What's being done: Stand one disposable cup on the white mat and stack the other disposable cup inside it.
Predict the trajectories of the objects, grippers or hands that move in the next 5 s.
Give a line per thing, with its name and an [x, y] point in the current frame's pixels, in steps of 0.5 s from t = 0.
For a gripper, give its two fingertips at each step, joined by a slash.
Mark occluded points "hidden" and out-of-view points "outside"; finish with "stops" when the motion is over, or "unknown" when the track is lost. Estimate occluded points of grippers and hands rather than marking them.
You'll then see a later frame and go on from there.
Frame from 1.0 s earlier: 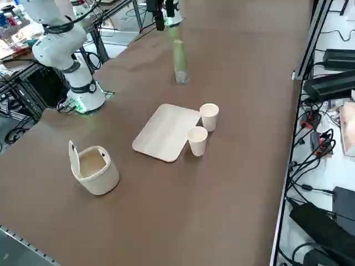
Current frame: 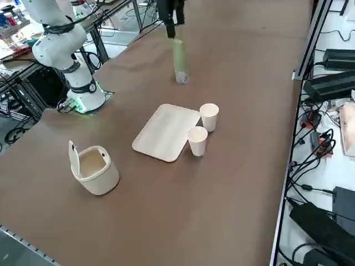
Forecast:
white paper cup: [209, 117] [209, 117] [209, 117] [209, 117] [209, 117] [209, 118] [205, 116] [197, 111] [185, 111] [172, 117] [168, 122]
gripper: [172, 38]/[182, 25] [196, 77]/[203, 63] [209, 93]/[213, 80] [205, 107]/[208, 95] [207, 114]/[210, 103] [209, 115]/[211, 107] [211, 110]/[211, 109] [204, 102]/[204, 102] [184, 101]/[184, 101] [174, 110]/[174, 109] [171, 115]/[172, 113]

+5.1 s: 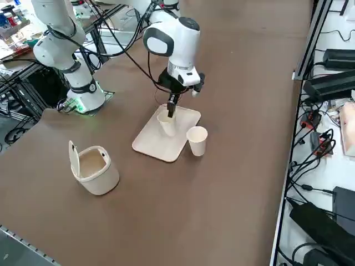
white paper cup: [197, 141] [197, 141] [197, 141] [197, 141] [197, 140] [197, 139] [189, 130] [180, 119] [170, 107] [169, 110] [170, 118]
gripper: [171, 116]/[172, 112] [180, 107]/[185, 94] [193, 111]/[198, 98] [198, 130]/[203, 117] [195, 137]/[199, 128] [197, 134]/[198, 133] [187, 111]/[187, 110] [172, 96]/[173, 96] [171, 96]/[171, 96] [168, 98]/[168, 98] [166, 102]/[169, 97]

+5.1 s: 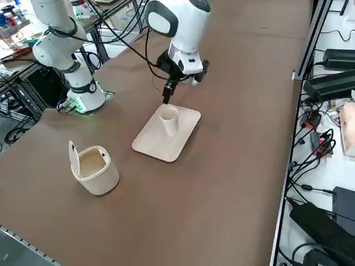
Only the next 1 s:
gripper: [166, 102]/[170, 95] [174, 82]/[182, 68] [173, 49]/[181, 35]

